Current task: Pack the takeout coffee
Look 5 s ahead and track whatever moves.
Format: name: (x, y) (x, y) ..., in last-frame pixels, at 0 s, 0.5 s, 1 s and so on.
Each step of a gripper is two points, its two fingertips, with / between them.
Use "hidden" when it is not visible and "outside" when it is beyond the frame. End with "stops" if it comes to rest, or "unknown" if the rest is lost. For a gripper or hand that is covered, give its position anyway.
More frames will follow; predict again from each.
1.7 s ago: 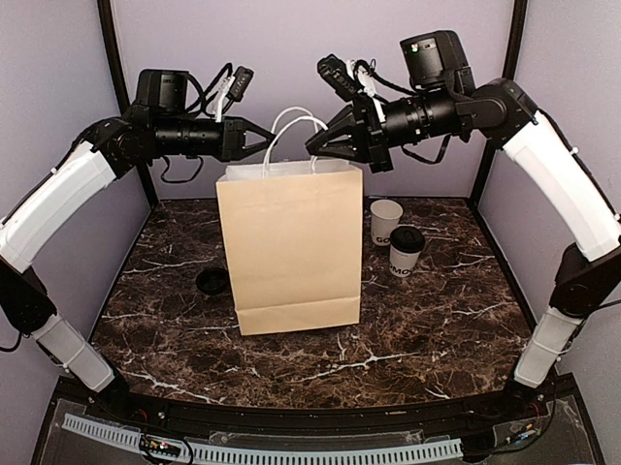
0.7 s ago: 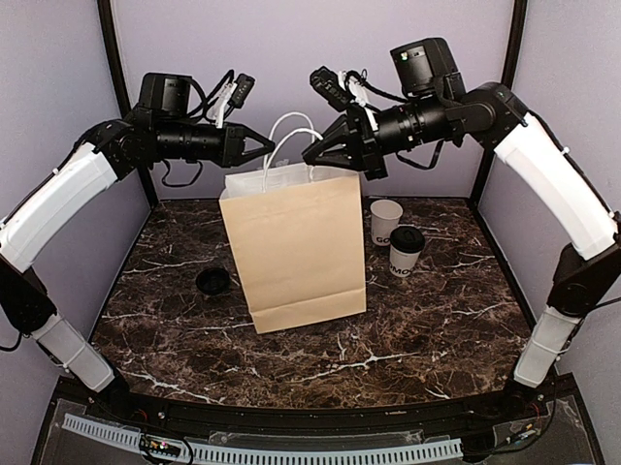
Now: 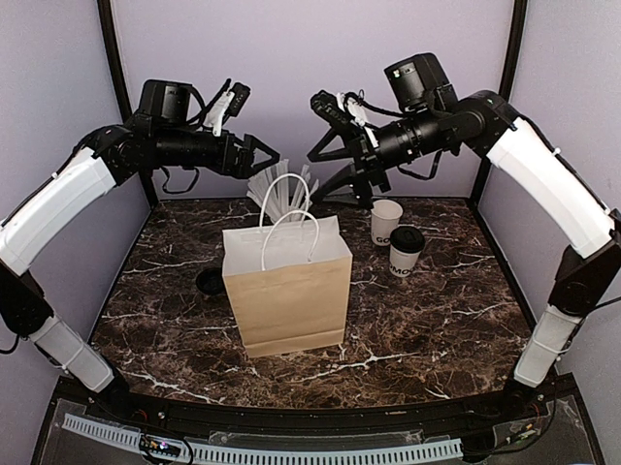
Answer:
brown paper bag with white handles: (287, 285) (287, 285) (287, 285) (287, 287) (286, 289) (286, 290) (287, 287) (288, 275) (277, 243) (292, 266) (311, 290)
robot's left gripper: (250, 149)/(278, 158) (253, 189)/(268, 198) (256, 217)/(264, 224) (254, 221)/(264, 231) (251, 213)/(261, 227) (256, 224)/(261, 233) (257, 236)/(258, 238) (259, 227)/(259, 228) (246, 207)/(247, 208) (265, 232)/(266, 234) (293, 273)/(293, 275)
robot's right gripper: (313, 200)/(311, 159) (361, 207)/(362, 176) (371, 232)/(373, 203) (370, 233)/(372, 204) (370, 236)/(371, 207) (369, 237)/(370, 210) (369, 239)/(370, 212) (370, 239)/(373, 211) stops

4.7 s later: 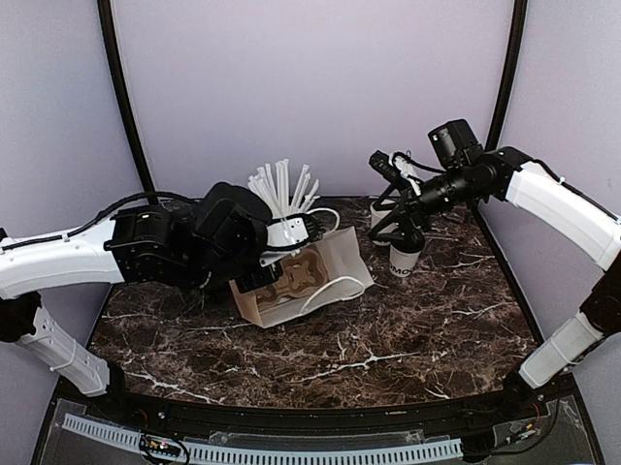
brown paper bag with white handles: (299, 275) (320, 301) (308, 288) (304, 278) (308, 277) (310, 281) (306, 288) (301, 287) stops
white coffee cup with black lid: (406, 252) (406, 252) (406, 252) (406, 252) (406, 252) (406, 252) (408, 255) (407, 238) (384, 186) (335, 168) (315, 226)
robot's left gripper: (278, 245)/(279, 247) (297, 284)/(297, 286) (278, 252)/(279, 255) (268, 243)/(269, 244) (270, 237)/(271, 238) (273, 240)/(274, 241) (272, 244)/(273, 244) (267, 243)/(272, 247) (262, 225)/(275, 233) (243, 226)/(258, 232) (253, 243)/(264, 247)
robot's right gripper: (371, 236)/(376, 208) (372, 234)/(380, 207) (396, 212)/(413, 192) (401, 241)/(420, 225) (398, 241)/(419, 227) (398, 243)/(419, 230) (400, 242)/(418, 231) (408, 253)/(419, 238) (399, 170)/(403, 142) (352, 178)/(347, 136) (334, 248)/(321, 204)

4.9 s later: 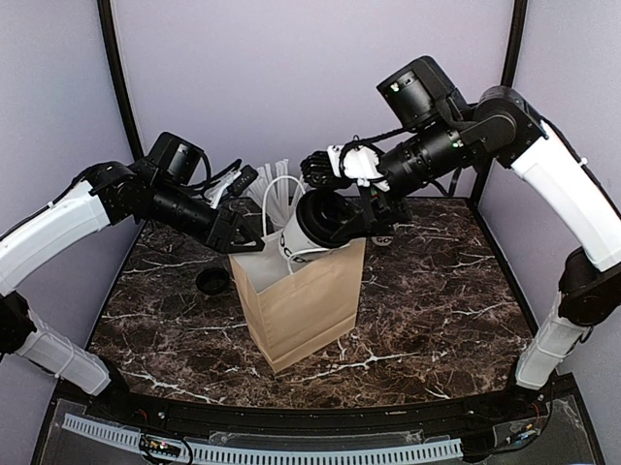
brown paper bag with white handles: (299, 289) (299, 289) (299, 289) (299, 289) (299, 289) (299, 290) (299, 291) (299, 291) (299, 282) (300, 267) (308, 268)
white coffee cup with black lid: (314, 227) (322, 218) (330, 210) (332, 191) (337, 180) (341, 193) (336, 213) (336, 218) (339, 204) (340, 199) (342, 232)
robot's left gripper: (252, 242)/(262, 246) (245, 211)/(257, 219) (260, 220)/(270, 230) (274, 221)/(286, 237) (283, 228)/(295, 244) (323, 256)/(329, 277) (253, 187)/(272, 208) (255, 233)/(271, 243) (266, 237)/(267, 238) (271, 217)/(272, 218) (287, 227)/(288, 228)
robot's right gripper: (333, 238)/(322, 194) (351, 302)/(331, 257) (353, 247)/(343, 195) (341, 218)/(339, 167) (343, 194)/(346, 146) (352, 204)/(354, 154) (346, 242)/(341, 194) (347, 241)/(341, 195) (350, 223)/(348, 178) (351, 206)/(352, 162) (352, 246)/(347, 204)

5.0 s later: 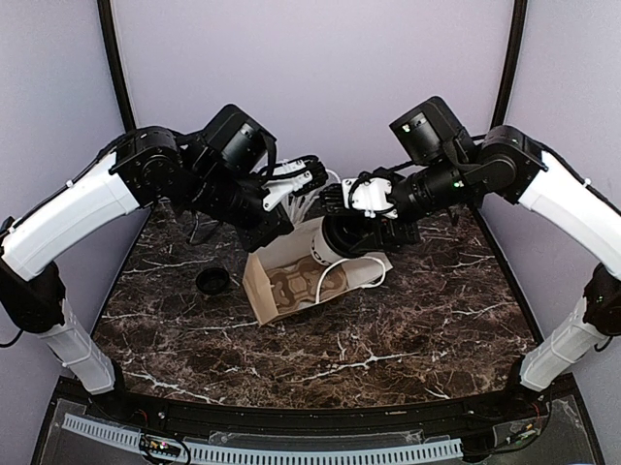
brown paper bag with white handles: (309, 268) (311, 265) (314, 262) (313, 265) (308, 271) (308, 273) (309, 276) (312, 277) (313, 280) (313, 285) (317, 300)
white coffee cup with black lid: (343, 235) (351, 225) (360, 215) (368, 205) (369, 217) (360, 231) (353, 240) (350, 242) (347, 245) (343, 260) (351, 291)
robot's left gripper: (289, 227)/(289, 229) (295, 234)/(296, 235) (296, 237)/(296, 239) (287, 235)/(288, 237) (285, 229)/(285, 231) (282, 214)/(289, 228) (263, 198)/(278, 228) (313, 249)/(320, 263) (335, 289)/(337, 301) (335, 297)/(339, 327) (282, 242)/(293, 290)
robot's right gripper: (352, 249)/(347, 207) (358, 234)/(354, 191) (370, 227)/(366, 183) (379, 217)/(376, 172) (383, 233)/(379, 187) (371, 253)/(363, 209) (364, 255)/(355, 212) (362, 254)/(355, 211) (352, 254)/(343, 212) (351, 277)/(342, 239) (358, 312)/(344, 274)

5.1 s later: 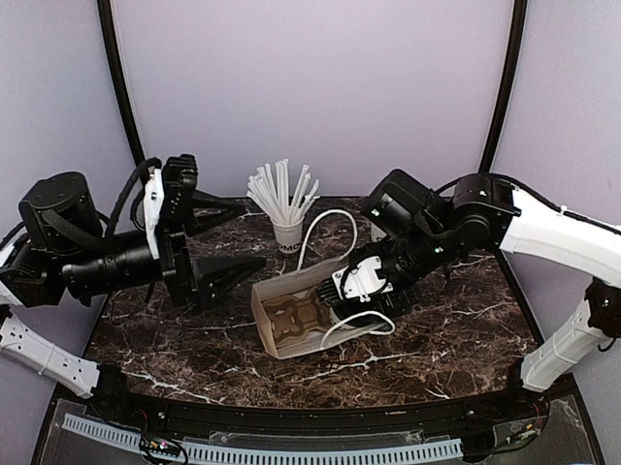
brown paper bag with white handles: (318, 304) (325, 320) (327, 324) (327, 324) (326, 322) (321, 315) (316, 306) (312, 304) (306, 303) (300, 302) (295, 304)
white coffee cup with black lid: (353, 299) (360, 301) (353, 302) (344, 304) (336, 306) (333, 303) hidden hidden hidden hidden hidden
robot's left gripper: (245, 206)/(266, 257) (262, 230)/(288, 251) (284, 265)/(303, 279) (294, 273)/(311, 284) (295, 279)/(311, 289) (287, 272)/(302, 279) (291, 275)/(305, 281) (295, 279)/(308, 284) (284, 274)/(299, 278) (254, 237)/(272, 242) (244, 232)/(263, 238)
robot's right gripper: (365, 318)/(350, 281) (371, 329)/(356, 292) (364, 323)/(350, 287) (356, 325)/(342, 291) (350, 330)/(335, 297) (339, 321)/(325, 287) (332, 316)/(317, 282) (333, 316)/(319, 282) (322, 305)/(311, 274) (324, 307)/(312, 279) (320, 320)/(308, 290)

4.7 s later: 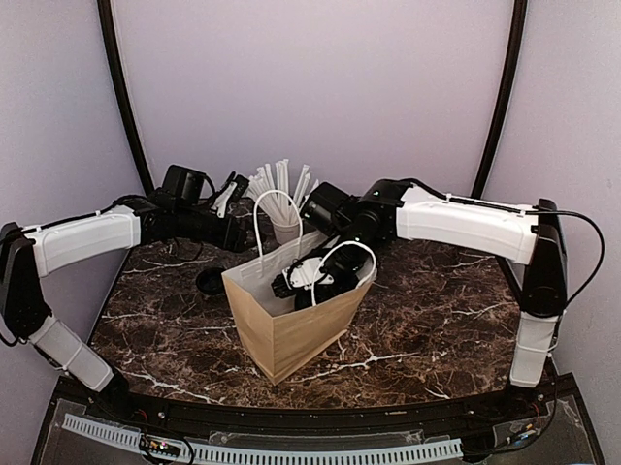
brown paper bag with white handles: (296, 304) (293, 303) (290, 299) (300, 294) (317, 298) (317, 295) (315, 294) (315, 294) (313, 288) (303, 252) (312, 255)
robot's left gripper: (246, 233)/(264, 239) (242, 233)/(260, 239) (237, 223)/(255, 230) (229, 218)/(247, 226) (238, 208)/(251, 217) (258, 216)/(272, 228) (254, 192)/(268, 205) (287, 224)/(294, 232) (282, 241)/(284, 243) (277, 214)/(278, 215) (292, 224)/(292, 225)
robot's right gripper: (323, 318)/(310, 289) (315, 322)/(304, 292) (312, 319)/(303, 289) (314, 312)/(306, 277) (313, 311)/(306, 268) (312, 295)/(305, 249) (298, 233)/(297, 179) (369, 173)/(380, 127) (386, 170)/(400, 131) (397, 169)/(416, 136) (394, 179)/(412, 146)

